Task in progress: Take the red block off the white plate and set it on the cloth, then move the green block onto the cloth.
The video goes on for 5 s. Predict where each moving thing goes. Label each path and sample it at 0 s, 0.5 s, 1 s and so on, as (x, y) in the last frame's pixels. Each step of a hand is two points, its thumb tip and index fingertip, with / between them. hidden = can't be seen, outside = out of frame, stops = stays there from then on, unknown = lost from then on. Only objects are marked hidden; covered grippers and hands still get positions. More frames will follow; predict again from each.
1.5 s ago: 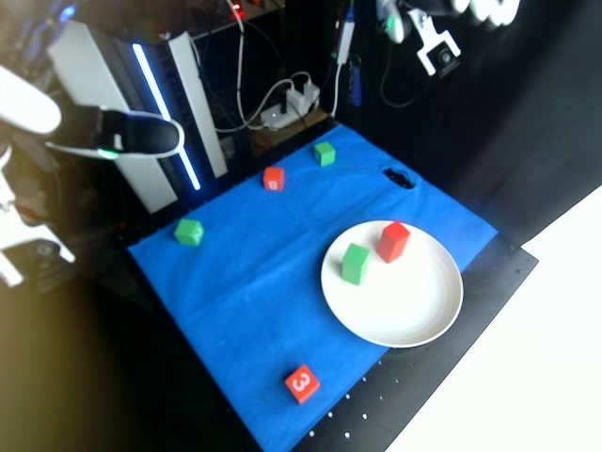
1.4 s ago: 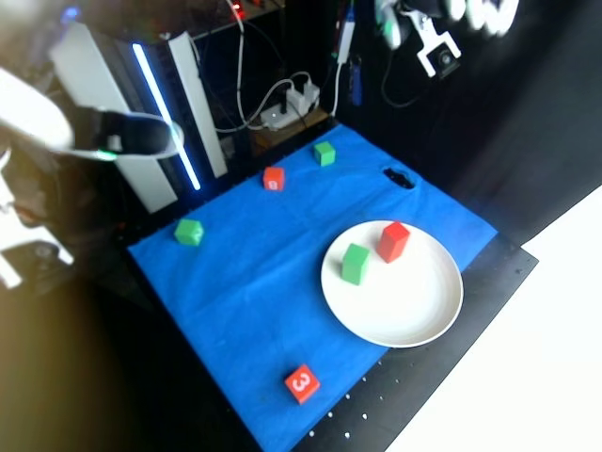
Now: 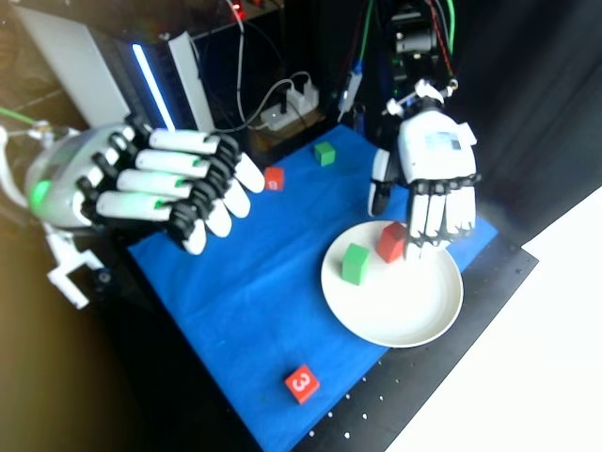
tall red block: (392, 242) (391, 243) (389, 243) (393, 202) (357, 153) (330, 162) (322, 175) (319, 181) stops
left robot hand: (209, 179)/(259, 187) (208, 180)/(257, 191) (207, 182)/(255, 197) (207, 182)/(255, 198) (208, 182)/(258, 198) (207, 182)/(255, 199) (215, 189)/(262, 206) (232, 206)/(277, 227) (300, 223)/(346, 230) (330, 237)/(370, 240) (350, 247)/(388, 248)
right robot hand: (373, 214)/(411, 258) (378, 224)/(405, 257) (383, 234)/(400, 255) (384, 192)/(403, 218) (347, 139)/(358, 159) (324, 150)/(331, 169) (324, 155)/(340, 177) (335, 141)/(371, 172) (365, 132)/(395, 154) (393, 131)/(408, 140) (404, 126)/(414, 125)

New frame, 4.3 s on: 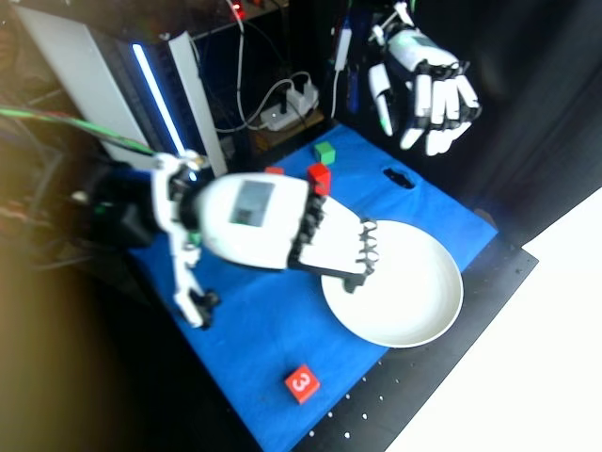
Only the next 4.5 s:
tall green block: hidden (355, 264) hidden hidden hidden hidden (277, 220) hidden hidden hidden
left robot hand: (322, 234)/(363, 237) (342, 243)/(381, 245) (349, 253)/(379, 256) (348, 257)/(371, 259) (339, 249)/(364, 251) (309, 227)/(338, 226) (275, 214)/(304, 212) (256, 218)/(287, 217) (245, 226)/(279, 226) (235, 233)/(273, 233)
right robot hand: (388, 133)/(405, 146) (399, 128)/(411, 131) (402, 124)/(413, 123) (402, 122)/(411, 121) (401, 124)/(411, 123) (403, 121)/(411, 120) (402, 118)/(410, 116) (400, 116)/(408, 114) stops

